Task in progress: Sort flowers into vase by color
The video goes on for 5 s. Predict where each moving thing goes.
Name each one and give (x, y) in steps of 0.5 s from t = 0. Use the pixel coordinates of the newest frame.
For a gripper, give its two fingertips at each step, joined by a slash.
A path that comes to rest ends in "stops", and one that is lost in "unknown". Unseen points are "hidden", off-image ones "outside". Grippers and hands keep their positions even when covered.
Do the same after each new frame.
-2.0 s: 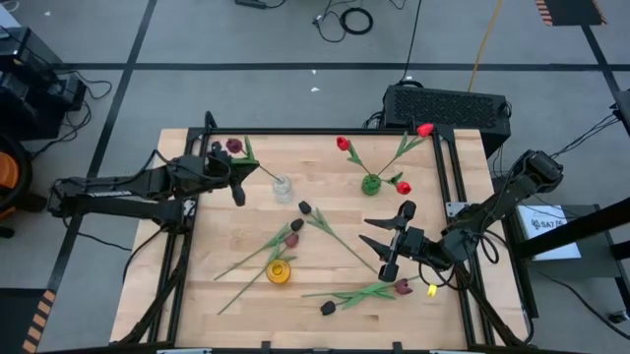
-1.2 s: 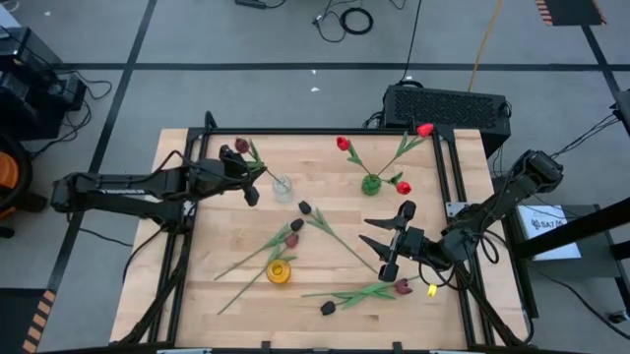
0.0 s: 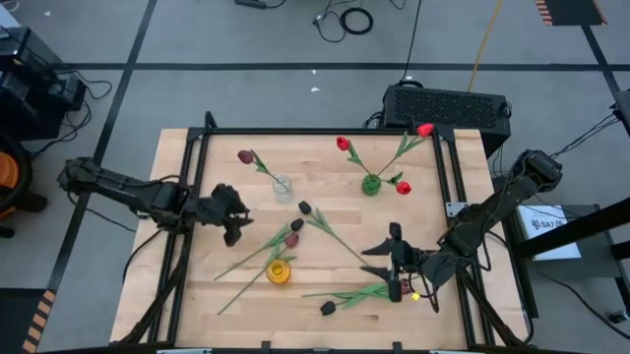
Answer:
purple tulip: (367, 291) (367, 291) (367, 290) (367, 290) (372, 288) (382, 284) (376, 271) (367, 258) (362, 253) (357, 251) (334, 249)
robot's left gripper: (250, 211)/(253, 220) (256, 228)/(258, 239) (266, 237)/(268, 249) (267, 237)/(268, 249) (269, 238)/(271, 249) (281, 235)/(281, 249) (316, 250)/(316, 266) (326, 243)/(327, 264) (323, 244)/(324, 255) (323, 248)/(323, 248) (300, 240)/(300, 241)
robot's right gripper: (361, 268)/(361, 255) (388, 289)/(388, 278) (394, 298)/(394, 286) (388, 294)/(388, 284) (387, 287)/(387, 287) (396, 285)/(396, 285) (393, 272)/(393, 272) (382, 258)/(382, 257) (375, 255)/(375, 255) (374, 251)/(374, 250) (385, 241)/(388, 227)

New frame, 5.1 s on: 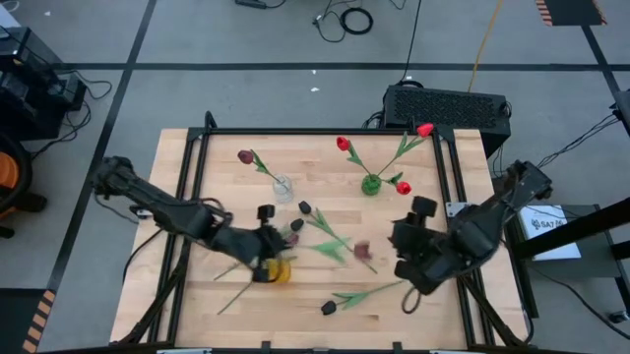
purple tulip: (330, 249) (341, 233) (365, 252) (373, 257) (373, 251) (345, 203) (323, 163) (317, 166) (319, 172) (310, 169) (300, 166)
green vase: (371, 185) (371, 185) (371, 185) (371, 185) (371, 185) (371, 185) hidden (364, 159) (364, 159) hidden hidden
red tulip: (352, 155) (352, 155) (352, 155) (352, 155) (352, 155) (352, 155) (353, 148) (348, 121) stops
red tulip: (406, 147) (406, 147) (406, 147) (406, 147) (406, 147) (406, 147) (404, 140) (396, 119) stops
red tulip: (396, 183) (396, 183) (396, 183) (396, 183) (396, 183) (396, 183) (391, 170) (372, 136) (376, 150) stops
robot's left gripper: (293, 244)/(293, 245) (300, 237)/(300, 237) (327, 251)/(327, 251) (334, 256)/(334, 256) (323, 241)/(324, 253) (262, 224)/(266, 242) (249, 217)/(254, 234) stops
robot's right gripper: (389, 237)/(393, 223) (359, 244)/(365, 230) (331, 256)/(334, 238) (336, 261)/(336, 249) (335, 252)/(335, 251) (313, 196)/(314, 195) (304, 164)/(304, 163) (298, 167)/(298, 167) (298, 173)/(298, 173) (291, 174)/(291, 173) (288, 167)/(288, 167)

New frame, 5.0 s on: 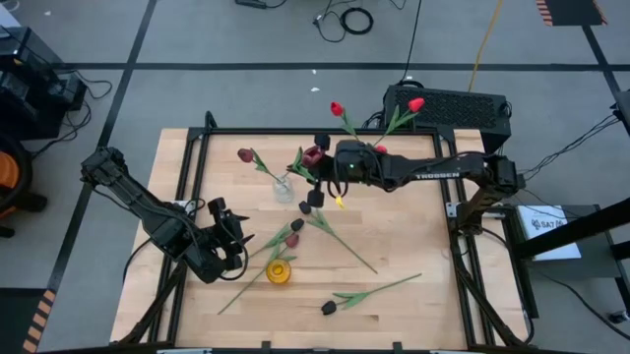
robot's left gripper: (250, 218)/(254, 234) (250, 218)/(254, 235) (250, 218)/(254, 235) (250, 218)/(254, 234) (251, 219)/(255, 235) (245, 257)/(249, 273) (252, 281)/(255, 296) (250, 287)/(253, 302) (248, 280)/(251, 293) (249, 276)/(252, 288) (251, 277)/(251, 278)
robot's right gripper: (288, 167)/(288, 167) (284, 171)/(284, 170) (283, 169)/(284, 165) (288, 175)/(292, 159) (311, 187)/(315, 165) (338, 242)/(339, 220) (349, 253)/(350, 231) (349, 253)/(350, 231) stops

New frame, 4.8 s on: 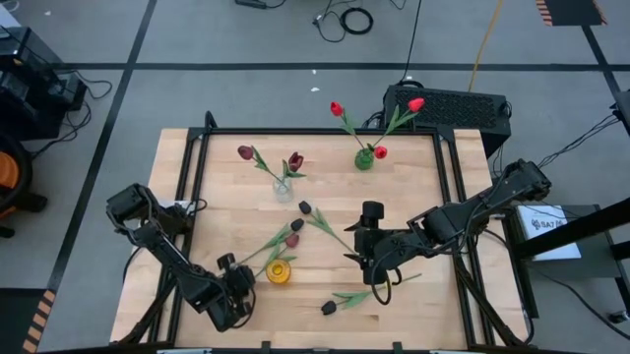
purple tulip: (268, 265) (267, 256) (274, 235) (293, 223) (319, 218) (324, 216) (324, 215) (323, 213) (317, 211) (311, 210) (309, 212)
robot's left gripper: (250, 278)/(251, 283) (245, 266)/(245, 266) (253, 251)/(253, 251) (265, 222)/(265, 222) (307, 229)/(307, 229) (321, 231)/(321, 231) (318, 230)/(319, 235) (314, 220)/(317, 233) (313, 209)/(317, 221) (313, 209)/(317, 221) (317, 218)/(317, 220)
robot's right gripper: (345, 253)/(345, 231) (345, 254)/(345, 231) (342, 254)/(342, 232) (311, 246)/(313, 223) (300, 251)/(300, 228) (301, 249)/(300, 232) (300, 240)/(300, 240) (308, 233)/(308, 233) stops

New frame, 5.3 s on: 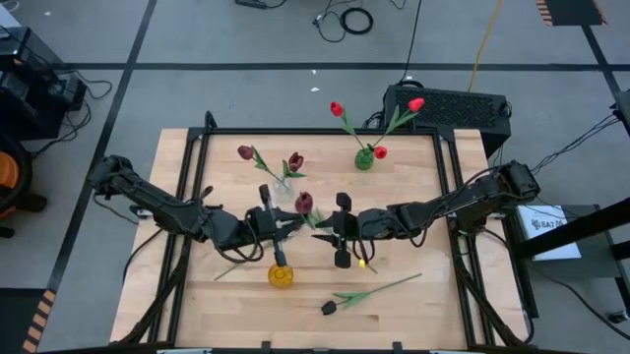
purple tulip: (308, 215) (280, 187) (264, 167) (265, 162) (266, 161) (267, 162) (269, 162) (272, 161) (277, 164) (277, 169) (277, 173)
robot's left gripper: (312, 215)/(312, 216) (280, 187)/(280, 188) (271, 170)/(271, 170) (273, 166)/(273, 166) (274, 164)/(275, 164) (275, 164)/(276, 165) (276, 164)/(276, 165) (277, 163)/(277, 164) (280, 166)/(280, 167) (276, 163)/(282, 170) (275, 171)/(281, 180)
robot's right gripper: (312, 235)/(312, 227) (321, 237)/(322, 223) (324, 238)/(325, 224) (327, 238)/(328, 224) (344, 238)/(344, 224) (351, 243)/(350, 229) stops

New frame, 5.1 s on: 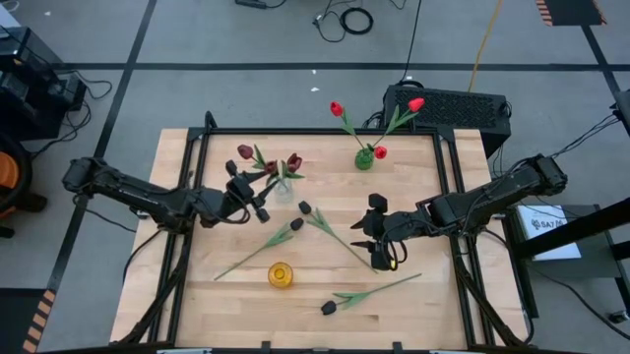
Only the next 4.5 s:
robot's left gripper: (273, 171)/(279, 181) (263, 181)/(269, 192) (261, 214)/(263, 224) (254, 231)/(256, 241) (256, 242)/(258, 252) (258, 246)/(261, 255) (257, 246)/(260, 255) (258, 249)/(259, 252) (259, 245)/(260, 247) (265, 244)/(266, 245)

